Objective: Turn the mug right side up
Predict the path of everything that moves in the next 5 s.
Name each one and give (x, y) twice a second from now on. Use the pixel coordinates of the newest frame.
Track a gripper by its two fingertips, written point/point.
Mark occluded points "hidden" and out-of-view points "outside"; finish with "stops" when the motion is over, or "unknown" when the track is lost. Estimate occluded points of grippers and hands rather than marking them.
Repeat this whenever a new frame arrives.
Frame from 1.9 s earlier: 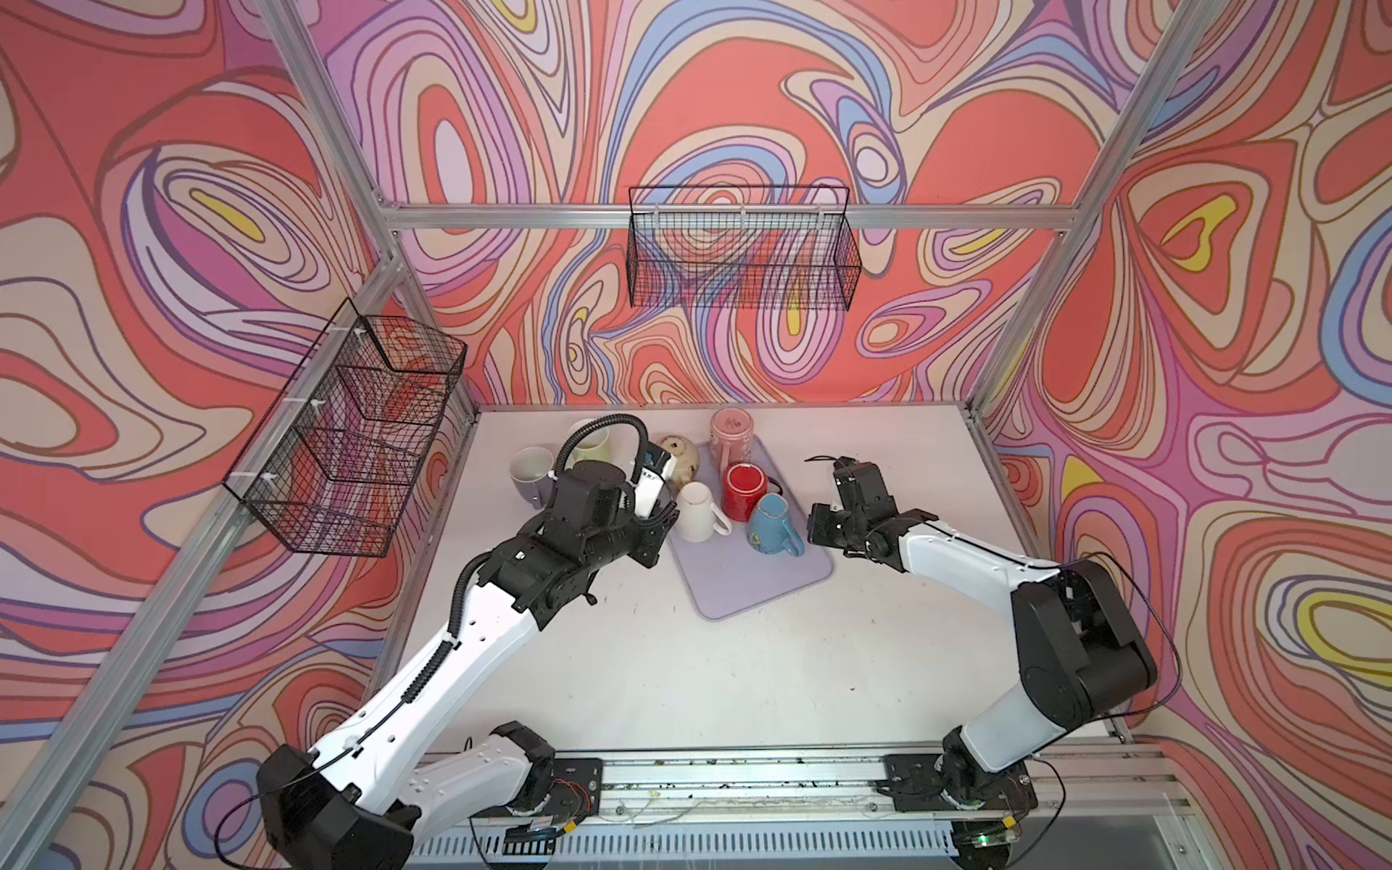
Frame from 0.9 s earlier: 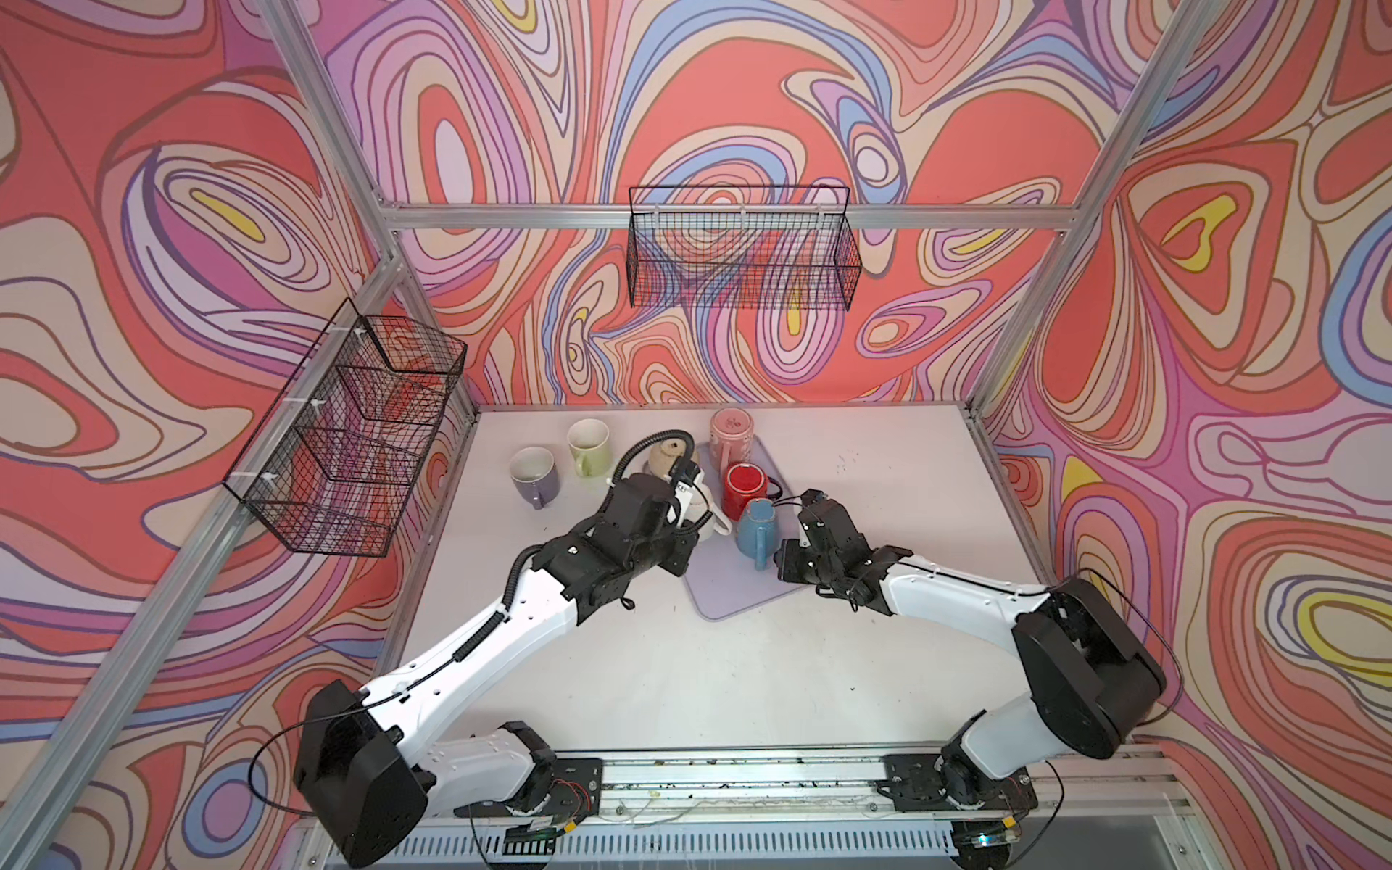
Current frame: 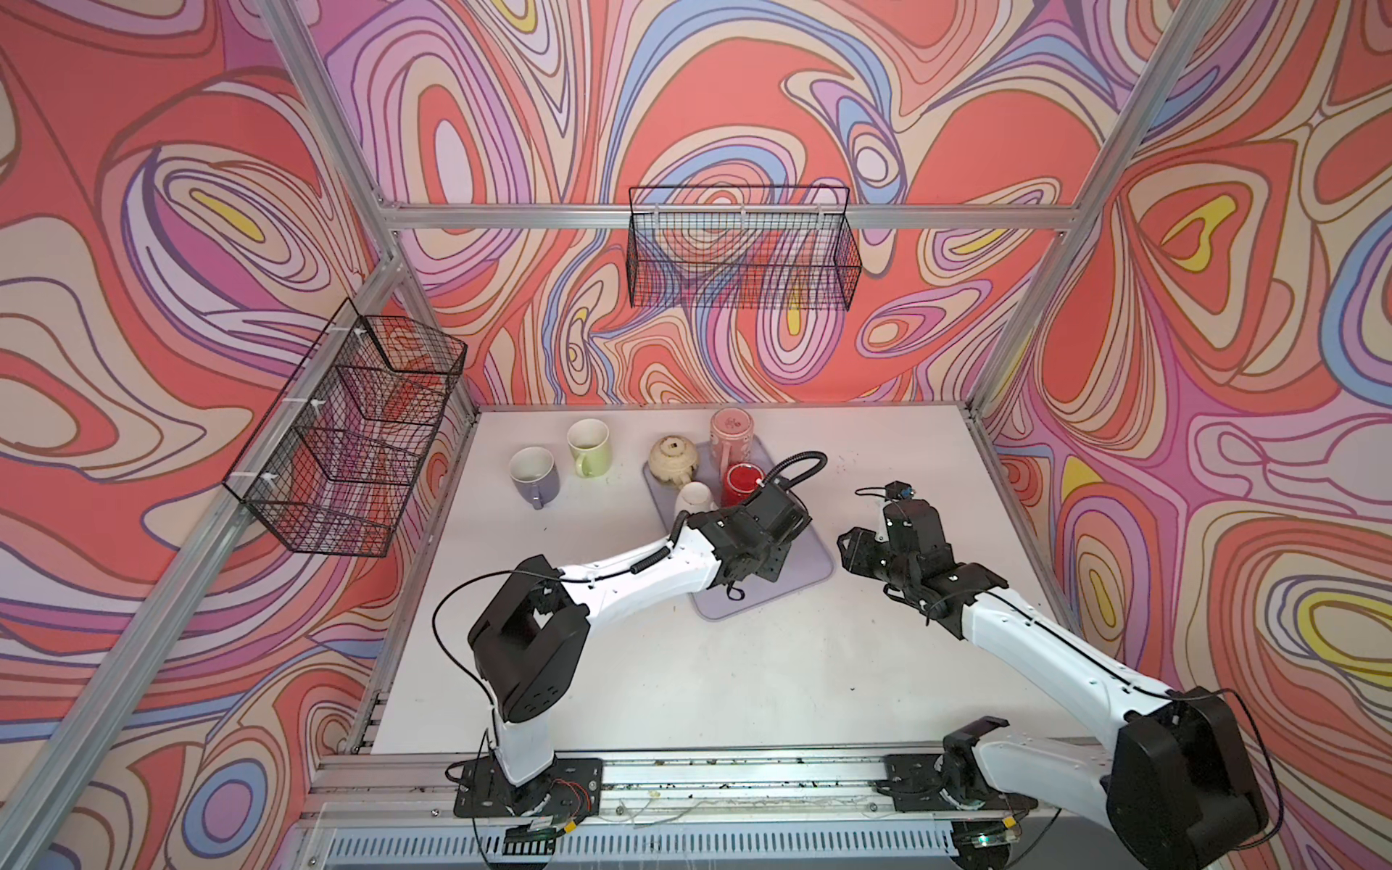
robot's left gripper: (748, 539)/(776, 552) (751, 547)/(780, 557) (756, 546)/(784, 556) (750, 554)/(776, 563) (744, 552)/(764, 558) (746, 553)/(756, 556) (743, 563)/(755, 567) (745, 563)/(756, 567) (745, 570)/(752, 573) (760, 565)/(767, 568) (753, 540)/(760, 543)
robot's right gripper: (839, 540)/(862, 545) (846, 542)/(868, 548) (850, 547)/(873, 553) (853, 547)/(876, 554) (854, 548)/(877, 554) (856, 550)/(880, 556) (861, 552)/(885, 559) (861, 553)/(885, 560) (860, 557)/(883, 564) (861, 558)/(883, 565) (851, 544)/(871, 548)

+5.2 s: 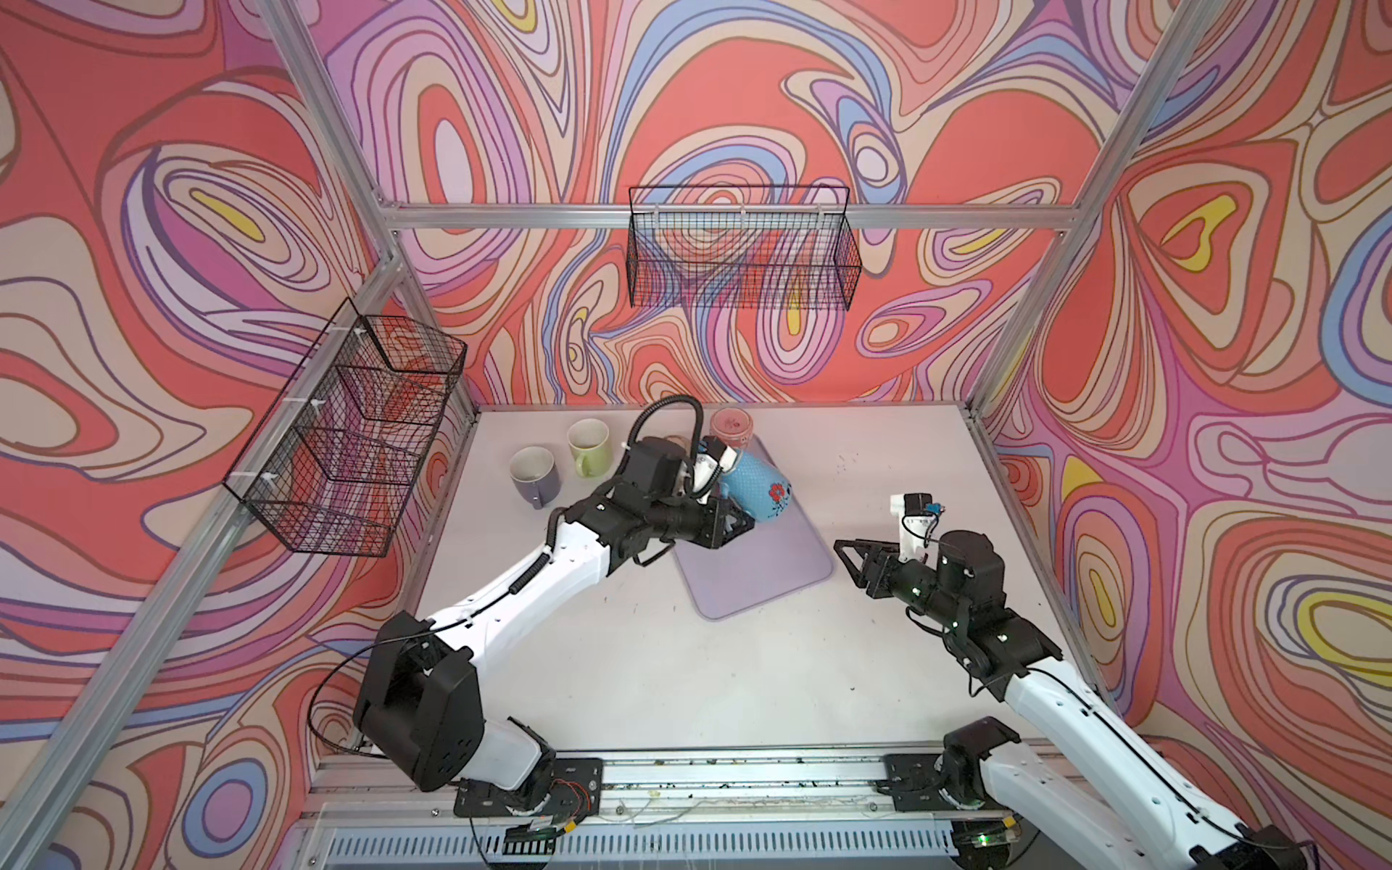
blue floral mug: (755, 485) (756, 478) (757, 473) (757, 468) (757, 465) (755, 465) (755, 471) (763, 479) (785, 485) (807, 491) (842, 483)
robot's left gripper: (747, 523)/(753, 525) (753, 514)/(757, 515) (757, 515)/(760, 515) (759, 512)/(761, 512) (760, 514)/(762, 513) (758, 514)/(760, 514) (755, 517)/(762, 516) (739, 512)/(754, 512) (718, 501)/(737, 505) (688, 502)/(712, 511) (678, 504)/(705, 519)
robot's right gripper: (836, 543)/(854, 544) (819, 525)/(830, 519) (778, 520)/(786, 509) (767, 506)/(777, 495) (743, 494)/(751, 486) (744, 487)/(747, 484) (745, 487)/(746, 486) (747, 492)/(748, 492) (755, 492)/(756, 492) (784, 490)/(785, 490) (839, 478)/(841, 477)

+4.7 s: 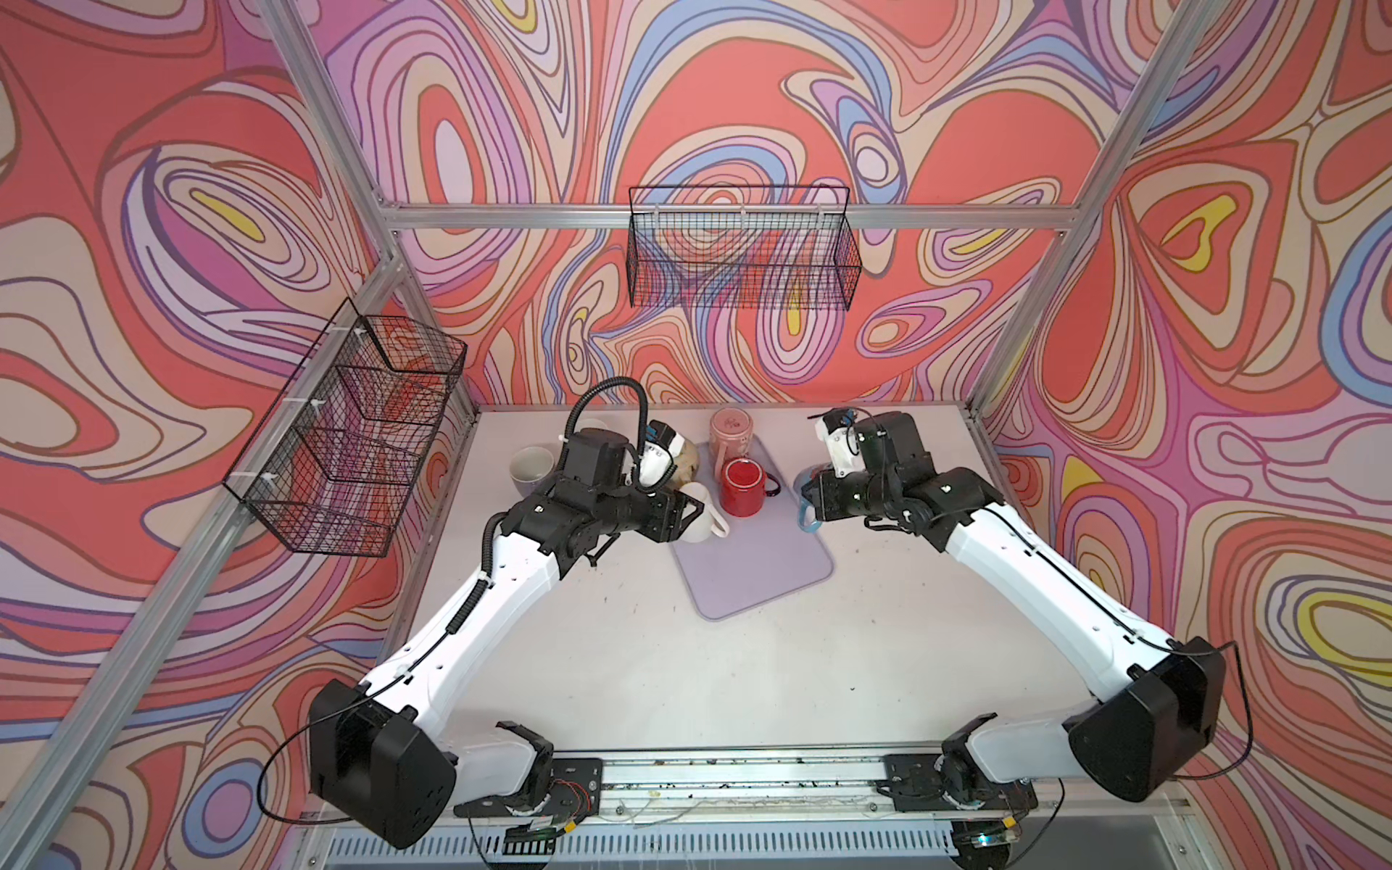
blue floral mug: (816, 494) (860, 475) (877, 455) (886, 449) stops
robot's left gripper: (677, 497)/(703, 509) (681, 510)/(708, 526) stops
robot's right gripper: (804, 491)/(806, 491) (847, 474)/(849, 474) (862, 450)/(864, 450) (874, 454)/(876, 454) (879, 451)/(881, 451) (878, 453)/(880, 453) (877, 451)/(879, 452) (874, 444)/(884, 445) (872, 439)/(885, 440) (873, 429)/(888, 429) (891, 393)/(907, 393)

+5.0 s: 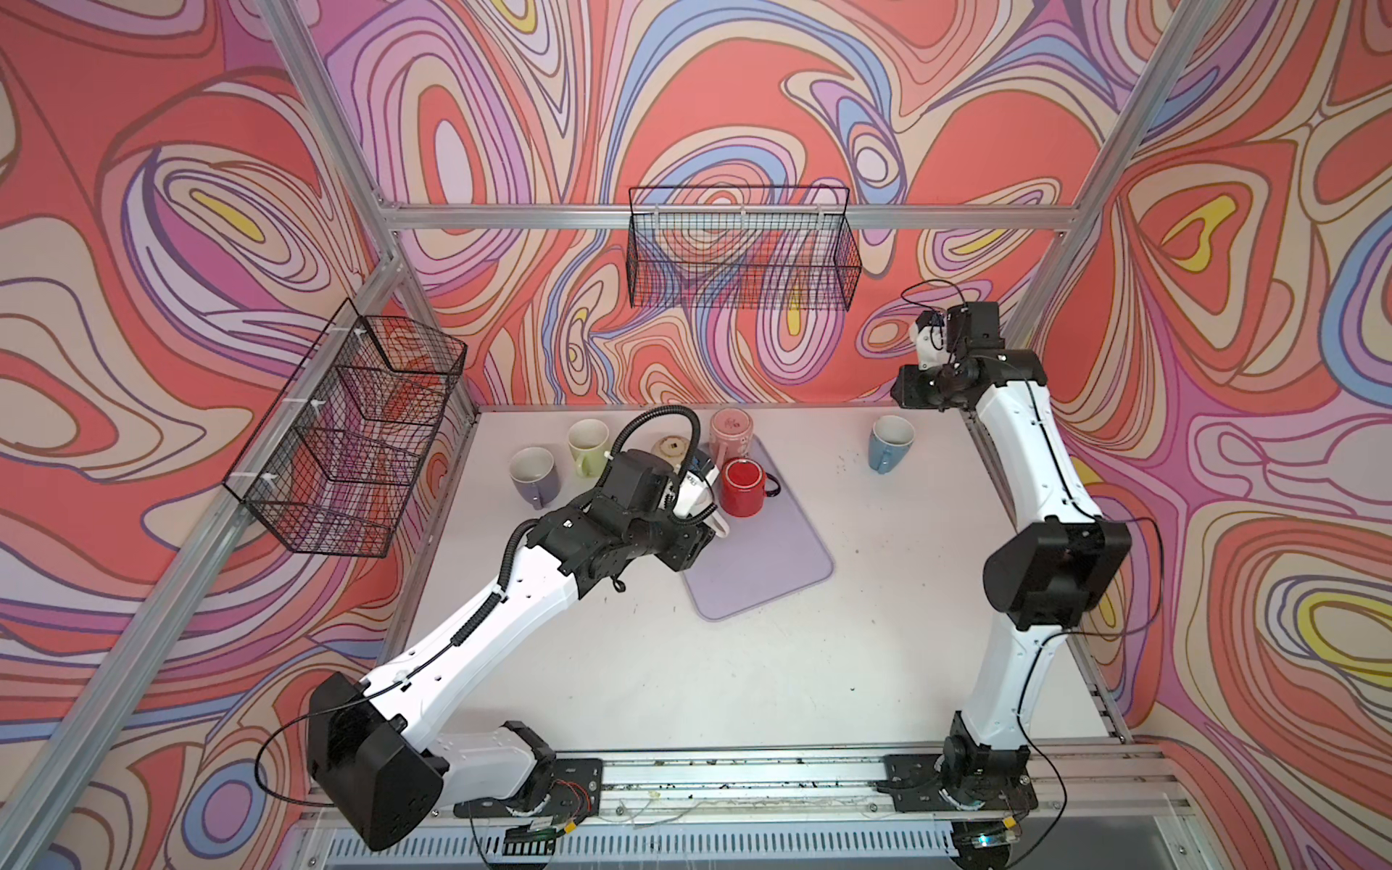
robot's left gripper: (688, 516)/(713, 535) (681, 510)/(709, 524) (659, 556)/(689, 561) (642, 565)/(672, 567) (630, 578)/(660, 579) (627, 580)/(656, 580) (625, 582)/(657, 583) (650, 571)/(686, 573) (673, 547)/(710, 545) stops
robot's right gripper: (892, 393)/(907, 393) (850, 487)/(861, 486) (804, 527)/(811, 526) (765, 526)/(770, 526) (733, 521)/(736, 521) (720, 516)/(720, 516) (702, 547)/(702, 547) (734, 538)/(737, 538) (778, 535)/(786, 534) (793, 545)/(802, 545) (795, 543)/(803, 543)

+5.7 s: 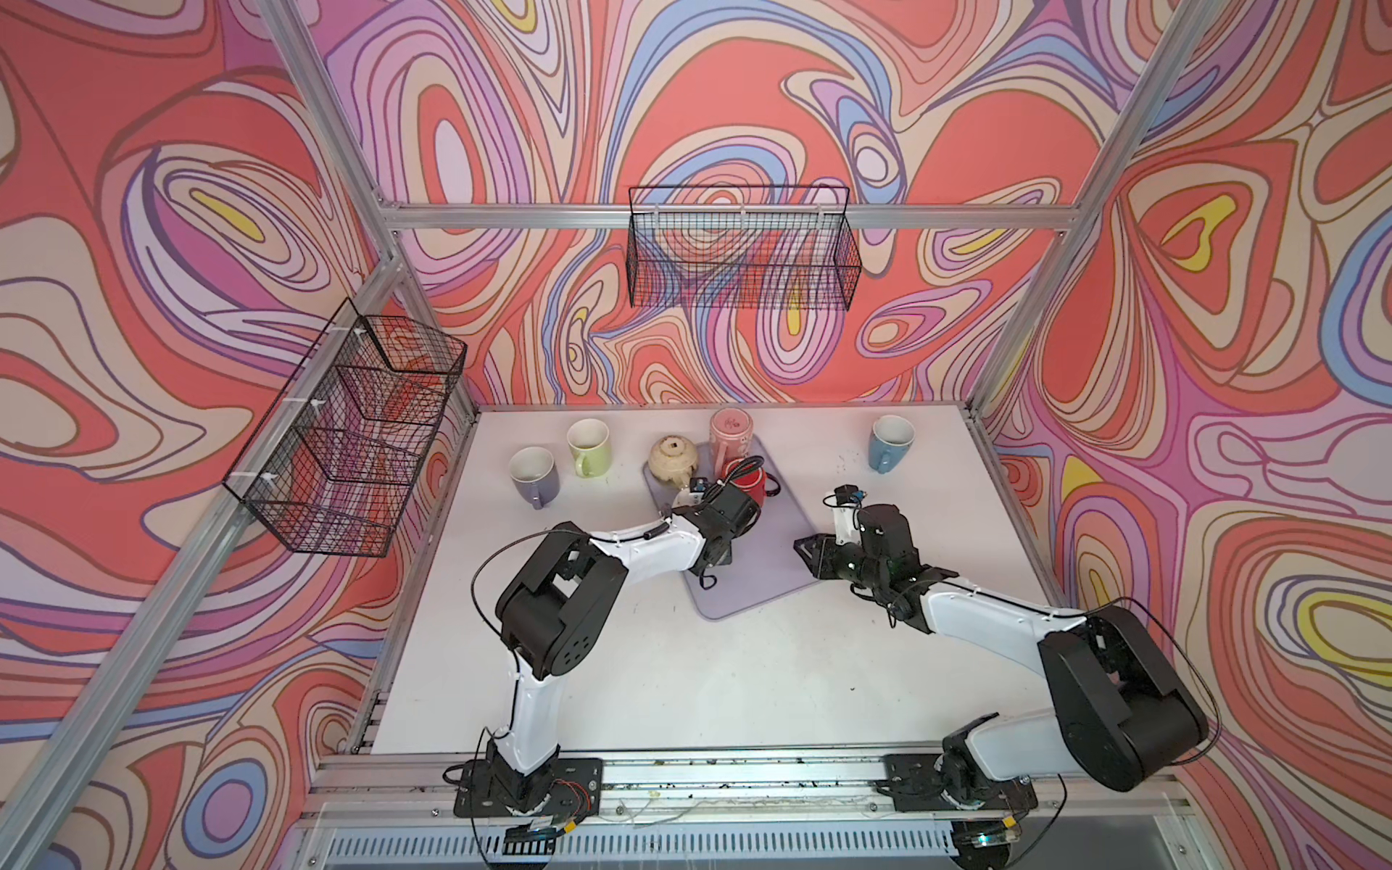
white mug: (689, 518) (689, 518) (689, 518) (695, 519) (700, 521) (705, 515) (706, 483) (706, 472) stops
robot's left gripper: (685, 545)/(709, 544) (689, 544)/(704, 544) (688, 547)/(698, 546) (688, 549)/(695, 549) (692, 558)/(699, 559) (704, 545)/(711, 545) (698, 519)/(704, 520) (702, 507)/(707, 508) (709, 514)/(712, 514) stops
robot's right gripper: (795, 544)/(804, 545) (796, 549)/(804, 549) (796, 548)/(804, 549) (797, 552)/(805, 553) (801, 551)/(809, 552) (805, 548)/(813, 549) (800, 538)/(808, 539) (795, 528)/(800, 527) (769, 532)/(774, 526) (752, 514)/(756, 506) (732, 494)/(735, 486)

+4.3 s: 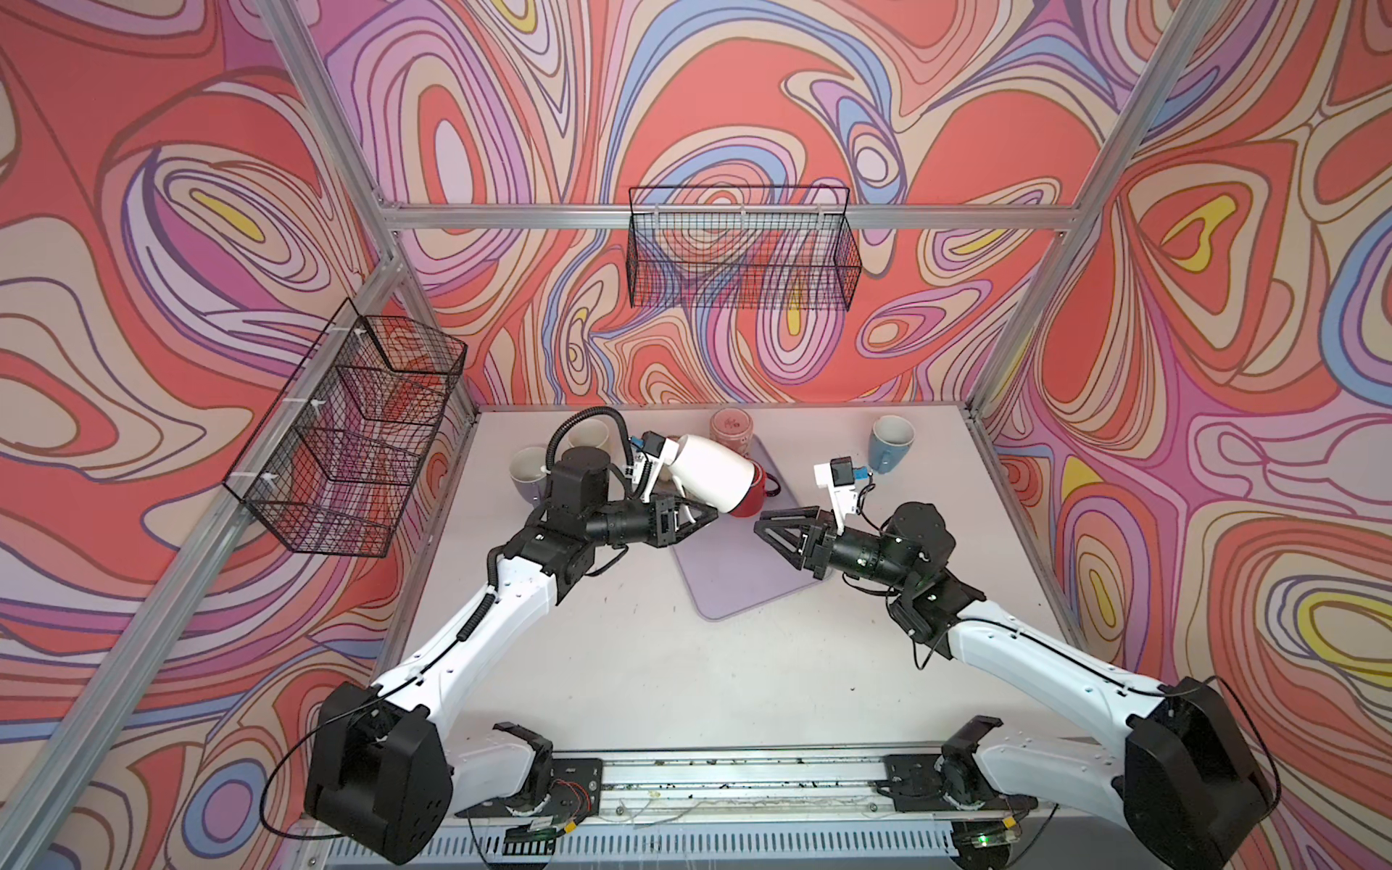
white mug: (713, 474) (713, 472) (713, 471) (713, 469) (713, 468) (714, 469) (718, 475) (727, 486) (773, 490) (840, 492) (898, 492)
robot's left gripper: (712, 513)/(715, 514) (715, 511)/(718, 512) (716, 512)/(719, 512) (717, 510)/(719, 511) (717, 509)/(720, 510) (712, 506)/(720, 509) (677, 498)/(699, 501) (648, 495)/(675, 497) stops
robot's right gripper: (755, 525)/(761, 517) (741, 498)/(745, 490) (727, 485)/(728, 477) (718, 481)/(717, 475) (715, 478)/(715, 477) (715, 477)/(715, 476) (712, 481)/(712, 480) (714, 490)/(716, 490) (760, 501)/(761, 501) (816, 497)/(817, 497) (869, 496)/(871, 496)

